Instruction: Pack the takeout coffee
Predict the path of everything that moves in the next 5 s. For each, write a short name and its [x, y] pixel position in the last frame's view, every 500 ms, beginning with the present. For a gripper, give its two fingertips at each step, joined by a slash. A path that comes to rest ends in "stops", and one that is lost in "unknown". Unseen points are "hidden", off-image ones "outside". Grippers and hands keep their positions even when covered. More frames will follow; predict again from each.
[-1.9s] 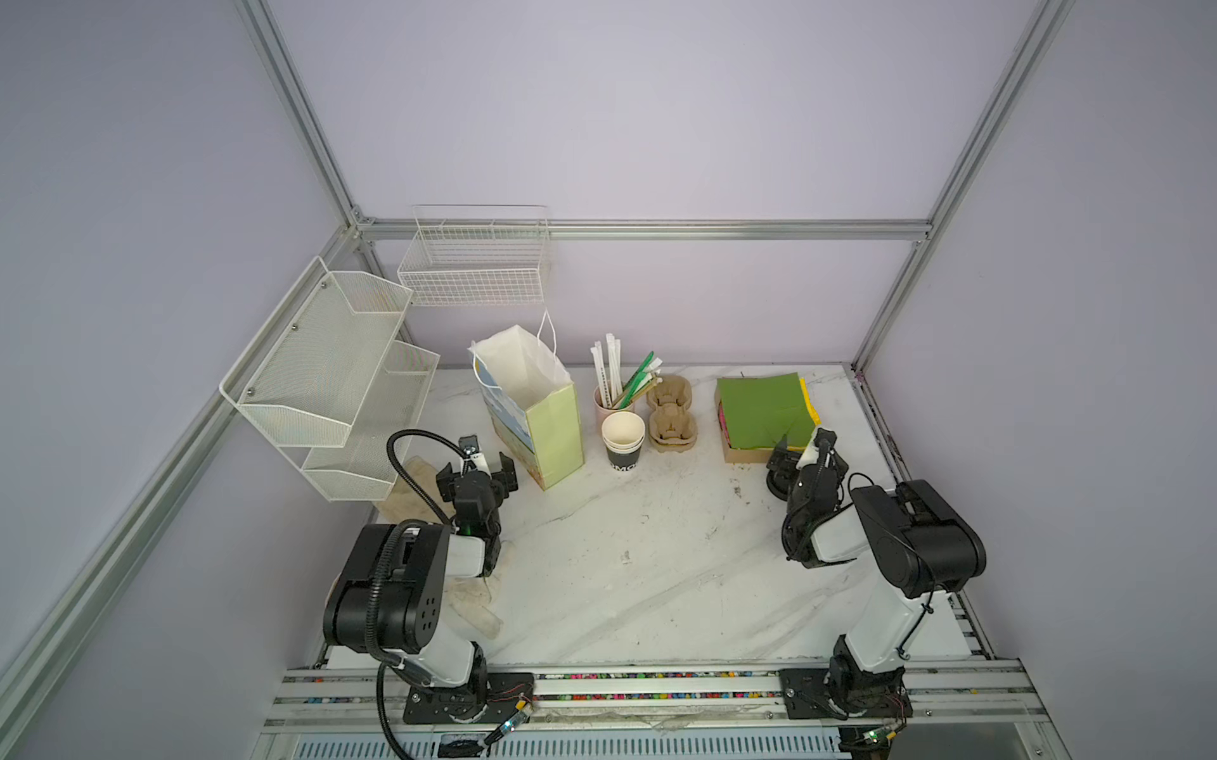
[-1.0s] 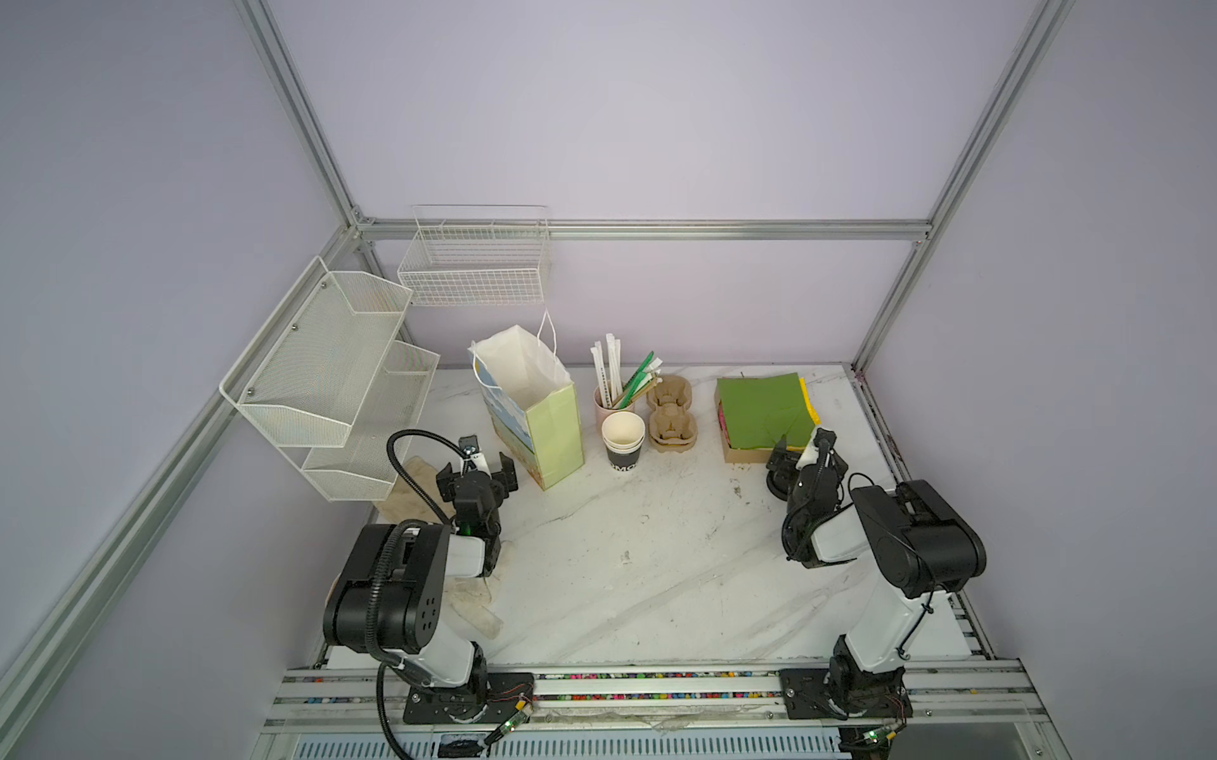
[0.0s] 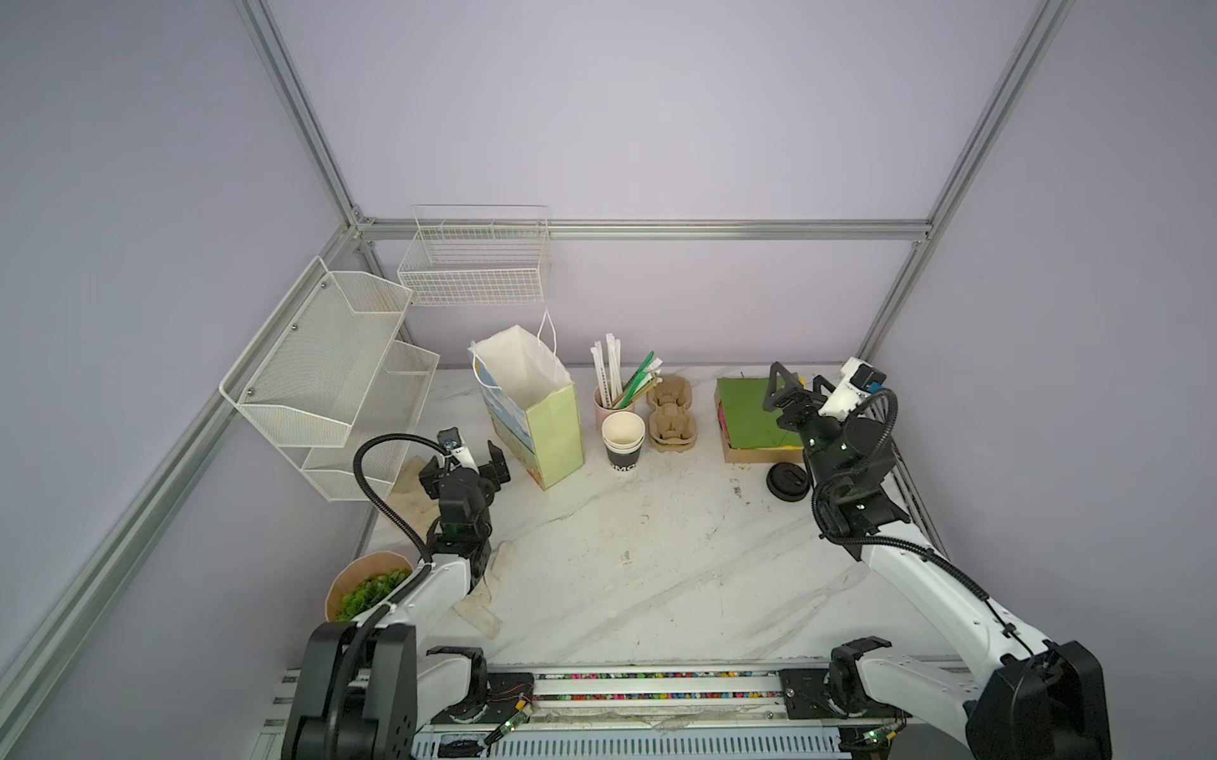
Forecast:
robot's left gripper: [439, 457]/[489, 443] [448, 456]/[489, 431] [493, 449]/[534, 432] [554, 436]/[605, 427] [577, 444]/[624, 438] [586, 436]/[622, 430] [599, 433]/[620, 429] [605, 435]/[617, 432] [607, 434]/[611, 433] [609, 434]/[610, 434] [617, 430]/[618, 430]
robot's right gripper: [774, 365]/[813, 377] [734, 376]/[778, 383] [706, 425]/[748, 427] [722, 438]/[766, 448] [731, 430]/[774, 444] [733, 428]/[775, 441] [732, 429]/[774, 442] [732, 429]/[773, 442] [732, 429]/[774, 441] [717, 439]/[755, 450] [666, 450]/[693, 464]

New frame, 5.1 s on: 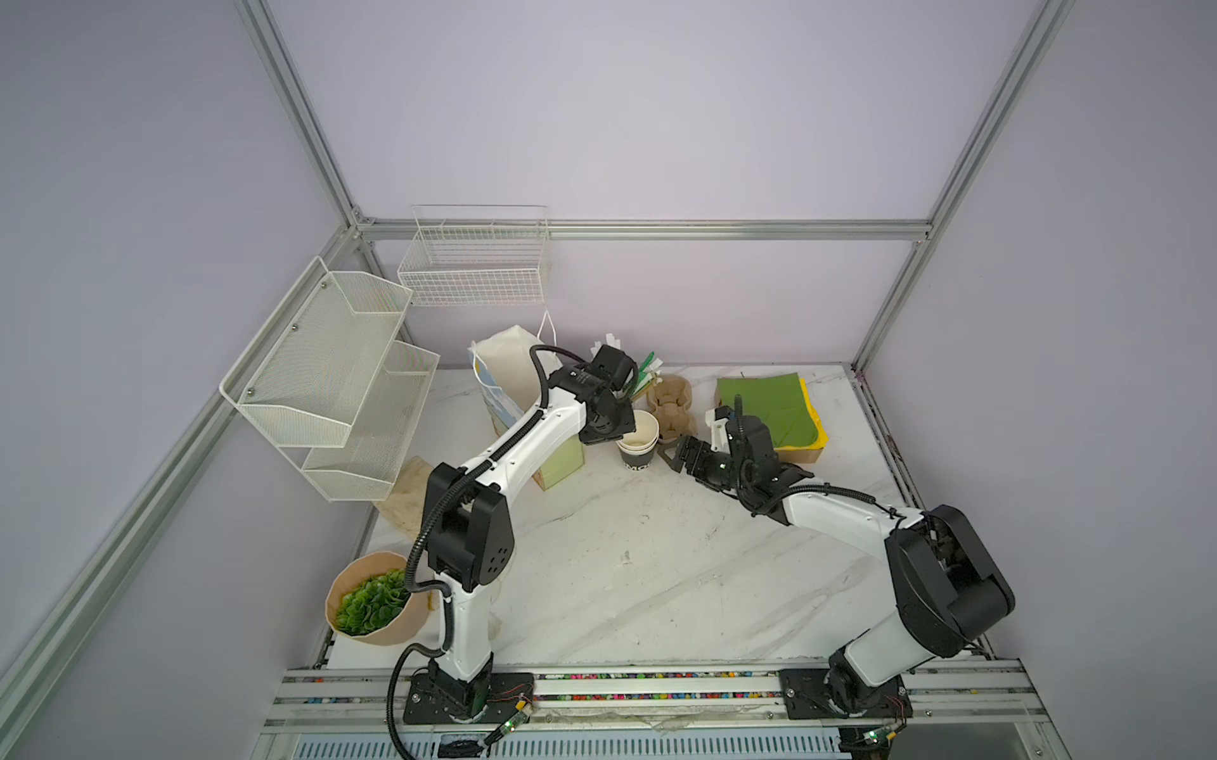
black paper cup: [637, 437] [633, 443] [629, 443] [628, 441] [626, 438] [623, 436] [626, 431] [627, 424] [631, 418] [651, 418] [671, 459]
robot's left gripper: [617, 432]/[618, 432] [613, 440]/[614, 440] [609, 440]/[610, 439] [609, 440]/[610, 440] [608, 438]/[609, 438] [608, 438]/[609, 437] [610, 430]/[611, 430] [605, 429]/[606, 428] [604, 413]/[605, 413] [616, 408]/[617, 408] [647, 456]/[648, 456]
robot's right gripper: [658, 451]/[684, 465] [648, 456]/[671, 471] [646, 454]/[665, 470] [643, 454]/[661, 470] [639, 452]/[657, 468] [638, 452]/[657, 468] [638, 451]/[659, 468] [637, 450]/[659, 466] [638, 450]/[660, 466] [663, 423]/[695, 439] [773, 426]/[811, 453]

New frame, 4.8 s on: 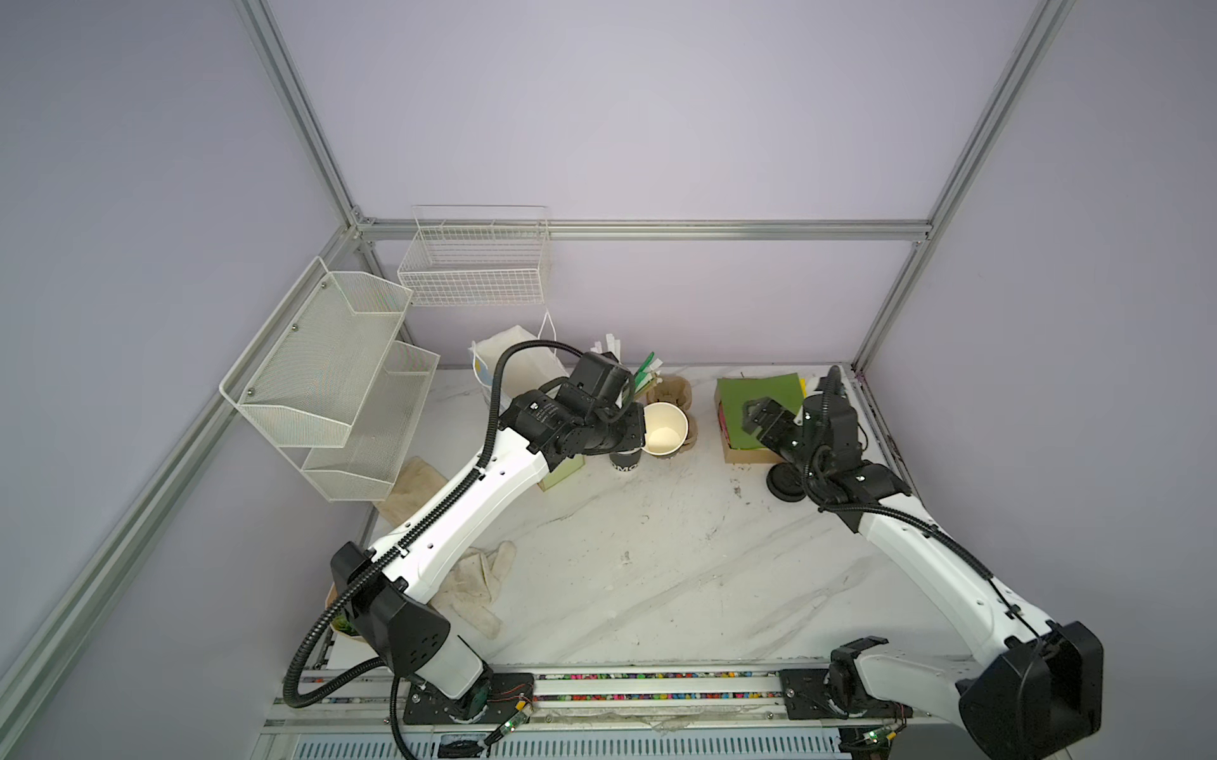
black paper cup: [662, 429] [681, 492] [687, 513] [679, 516] stops
robot's left gripper: [637, 432]/[638, 432] [659, 486]/[660, 486] [669, 504]/[673, 504] [663, 504]/[682, 507] [635, 482]/[684, 492] [591, 439]/[642, 441] [566, 426]/[617, 431] [557, 421]/[609, 427] [549, 420]/[602, 426] stops
robot's right gripper: [744, 406]/[779, 430] [769, 452]/[810, 479] [783, 467]/[821, 496] [781, 467]/[816, 492] [776, 466]/[811, 491] [776, 466]/[808, 487] [777, 468]/[807, 486] [775, 467]/[807, 487] [772, 469]/[804, 487] stops

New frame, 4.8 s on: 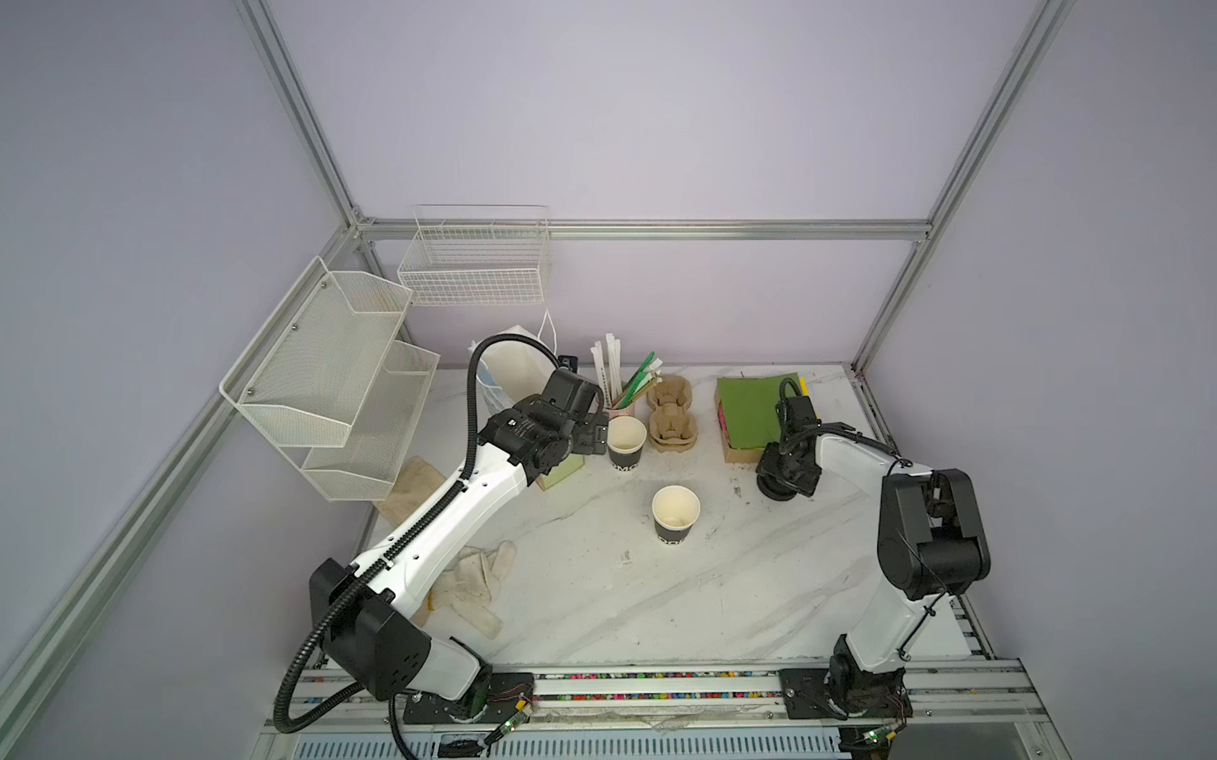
black cup lid: [778, 479] [778, 475] [772, 474] [755, 471] [738, 462] [672, 488] [675, 499] stops
robot's left gripper: [543, 421]/[596, 426] [543, 422]/[595, 428] [550, 426]/[602, 432] [579, 440]/[628, 446] [549, 422]/[602, 426] [527, 431]/[582, 434] stops
robot's right gripper: [765, 471]/[796, 485] [769, 461]/[800, 475] [765, 462]/[796, 477] [765, 454]/[795, 469] [725, 456]/[756, 466] [656, 489]/[689, 487] [660, 498]/[694, 493] [661, 504]/[694, 498] stops

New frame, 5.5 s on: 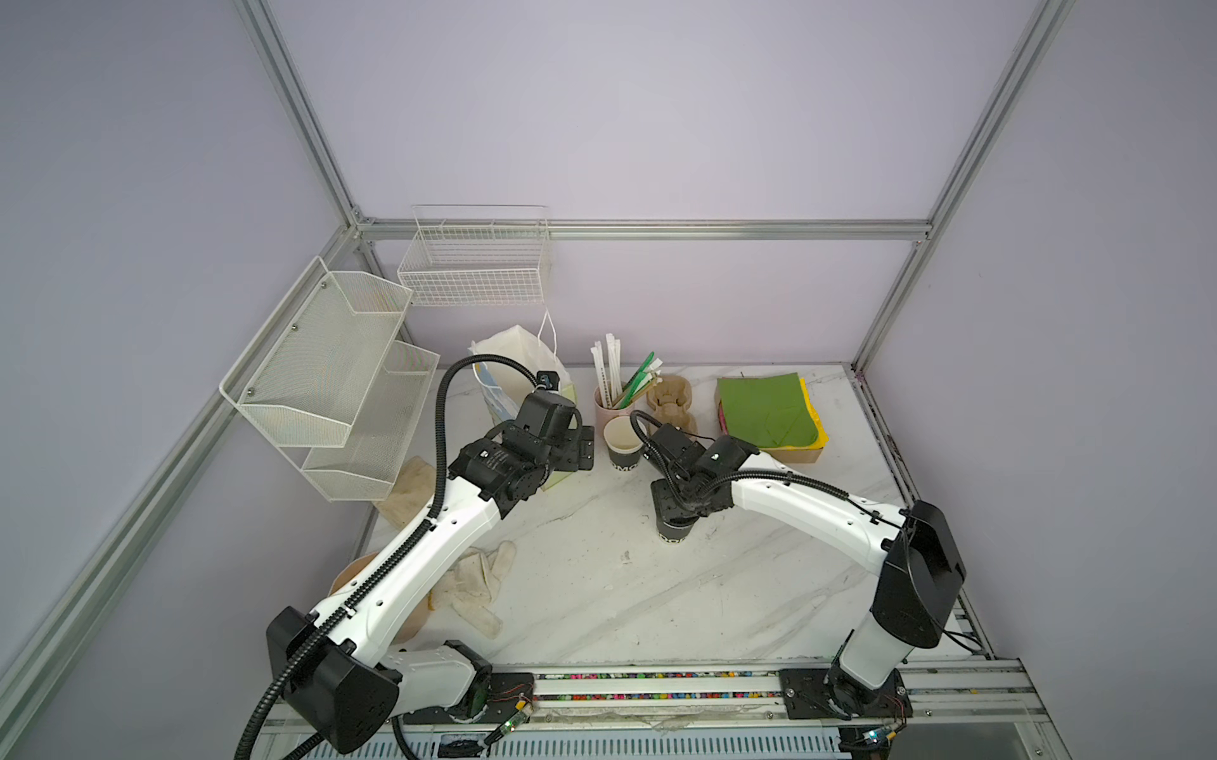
robot's left gripper: [531, 434]/[585, 438] [531, 435]/[585, 438] [532, 438]/[586, 442] [535, 441]/[589, 446] [538, 447]/[591, 452] [540, 448]/[592, 453] [542, 450]/[594, 456] stops

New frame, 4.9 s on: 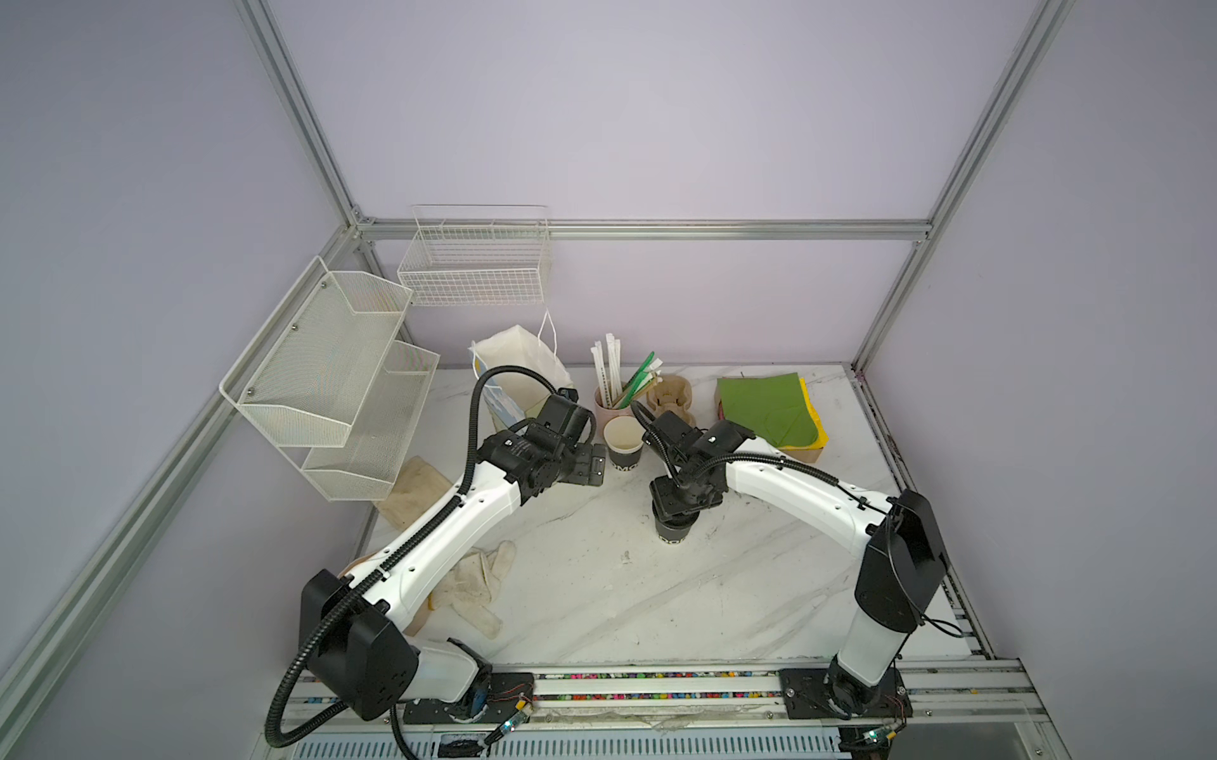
robot's left gripper: [546, 455]/[597, 462] [548, 456]/[599, 463] [549, 458]/[599, 465] [548, 459]/[599, 466] [549, 459]/[599, 466] [550, 459]/[600, 467] [554, 461]/[604, 469] [555, 461]/[606, 470] [568, 467]/[617, 476] [584, 497]/[630, 499] [599, 510]/[641, 508]

